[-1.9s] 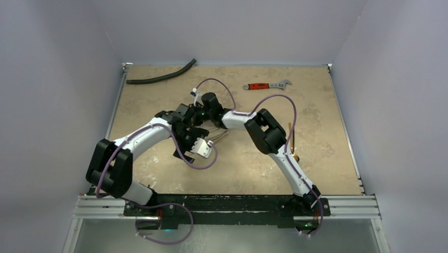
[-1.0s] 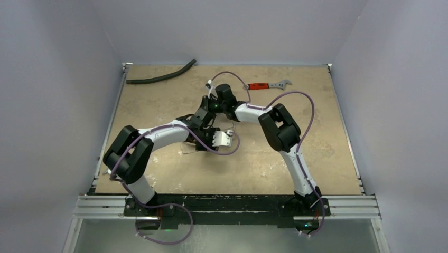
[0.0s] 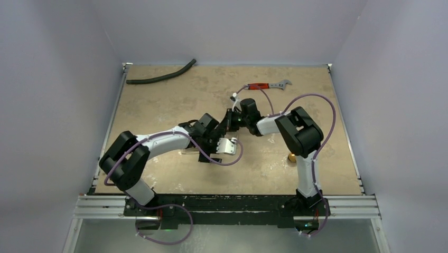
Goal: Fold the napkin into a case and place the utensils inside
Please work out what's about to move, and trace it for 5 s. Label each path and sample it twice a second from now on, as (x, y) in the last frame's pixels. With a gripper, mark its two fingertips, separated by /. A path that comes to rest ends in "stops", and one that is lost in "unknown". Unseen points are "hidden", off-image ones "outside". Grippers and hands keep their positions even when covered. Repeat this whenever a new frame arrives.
left gripper: (222, 161)/(225, 133) (222, 162)/(227, 131) (225, 156)/(230, 135) (223, 149)/(228, 137) (223, 143)/(227, 137) (216, 138)/(222, 135) (207, 133)/(214, 133) (210, 132)/(214, 131) (210, 133)/(215, 130) (207, 134)/(213, 128) (197, 134)/(207, 128)
right gripper: (219, 129)/(221, 130) (216, 117)/(218, 119) (221, 128)/(223, 129) (222, 129)/(225, 130) (224, 131)/(226, 133) (225, 132)/(227, 133) (228, 128)/(231, 129) (231, 123)/(233, 124) (223, 125)/(225, 127) (219, 127)/(220, 129) (219, 127)/(221, 129)

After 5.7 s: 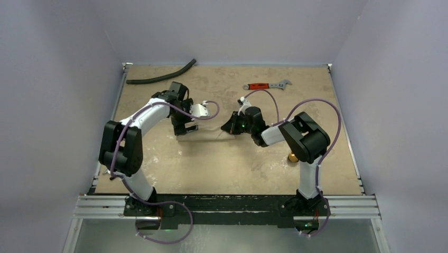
left gripper: (184, 134)/(198, 127) (181, 134)/(193, 123) (179, 133)/(188, 119) (178, 132)/(184, 116) (175, 131)/(180, 115) (171, 129)/(174, 112) (172, 126)/(174, 108) (176, 122)/(179, 105) (183, 131)/(188, 114) stops
right gripper: (221, 127)/(222, 129) (217, 125)/(219, 128) (203, 125)/(207, 120) (187, 130)/(191, 114) (183, 133)/(184, 118) (179, 131)/(181, 120) (181, 129)/(183, 127) (184, 134)/(186, 132) (186, 135)/(187, 133) stops

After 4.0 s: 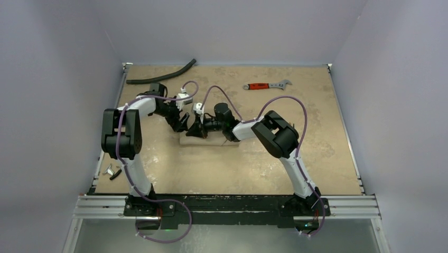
beige cloth napkin: (209, 138) (208, 139) (208, 140) (208, 141) (208, 143) (208, 144) (207, 145) (207, 146) (207, 148) stops
right gripper: (186, 135)/(187, 133) (185, 136)/(187, 134) (185, 138)/(186, 136) (185, 139)/(186, 137) (185, 141)/(186, 138) (184, 142)/(186, 140) (184, 144)/(185, 141) (184, 145)/(185, 142) (184, 147)/(185, 144) stops

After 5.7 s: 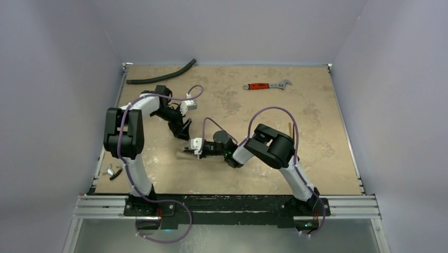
beige cloth napkin: (206, 152) (207, 151) (208, 150) (209, 149) (209, 148) (210, 147) (211, 145) (211, 144) (212, 143) stops
left gripper: (188, 140)/(191, 120) (188, 139)/(193, 119) (189, 137)/(194, 118) (190, 136)/(196, 117) (191, 134)/(197, 116) (192, 132)/(199, 115) (193, 131)/(201, 114) (194, 129)/(202, 113) (195, 127)/(204, 112) (196, 126)/(205, 110) (197, 124)/(207, 109)
right gripper: (183, 152)/(184, 148) (184, 152)/(184, 148) (186, 152)/(185, 148) (188, 152)/(187, 147) (190, 152)/(188, 147) (192, 152)/(189, 146) (194, 152)/(190, 146) (195, 152)/(191, 145) (197, 152)/(192, 145) (199, 152)/(193, 144) (201, 152)/(194, 143)

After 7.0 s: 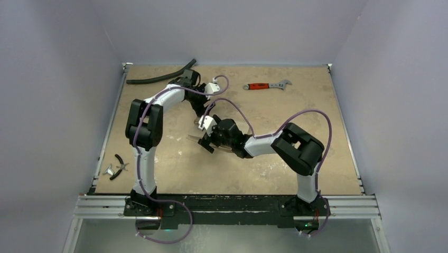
beige cloth napkin: (216, 137) (214, 134) (211, 131) (208, 127) (205, 133) (203, 130) (199, 128) (197, 128) stops
left gripper: (200, 117)/(214, 105) (194, 120)/(206, 109) (188, 123)/(200, 114) (185, 124)/(196, 116) (181, 129)/(189, 125) (177, 131)/(188, 122) (173, 130)/(184, 121) (173, 132)/(181, 125) (175, 136)/(182, 129) (175, 134)/(183, 129) (173, 127)/(183, 122)
right gripper: (209, 152)/(199, 141) (205, 155)/(194, 147) (198, 155)/(189, 151) (194, 152)/(189, 149) (193, 140)/(190, 138) (194, 135)/(191, 133) (195, 133)/(193, 131) (196, 133)/(193, 131) (193, 131)/(190, 129) (189, 129)/(187, 127) (189, 129)/(186, 127)

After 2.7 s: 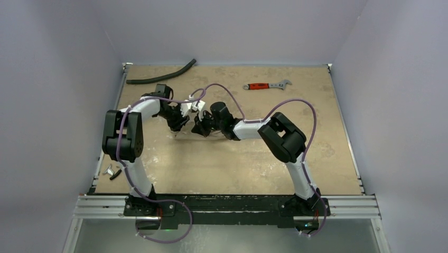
left gripper: (176, 131)/(188, 120) (171, 129)/(180, 122) (175, 136)/(182, 127) (174, 136)/(181, 129) (174, 131)/(183, 126) (172, 124)/(183, 119) (174, 149)/(185, 134) (176, 154)/(188, 134) (176, 149)/(185, 133) (175, 145)/(181, 135) (174, 141)/(177, 136)
right gripper: (194, 133)/(191, 131) (197, 133)/(194, 131) (195, 133)/(193, 131) (191, 130)/(188, 128) (189, 129)/(186, 127) (188, 129)/(186, 127) (188, 129)/(185, 126) (187, 129)/(184, 127) (189, 130)/(186, 128) (199, 127)/(193, 126) (209, 124)/(201, 124)

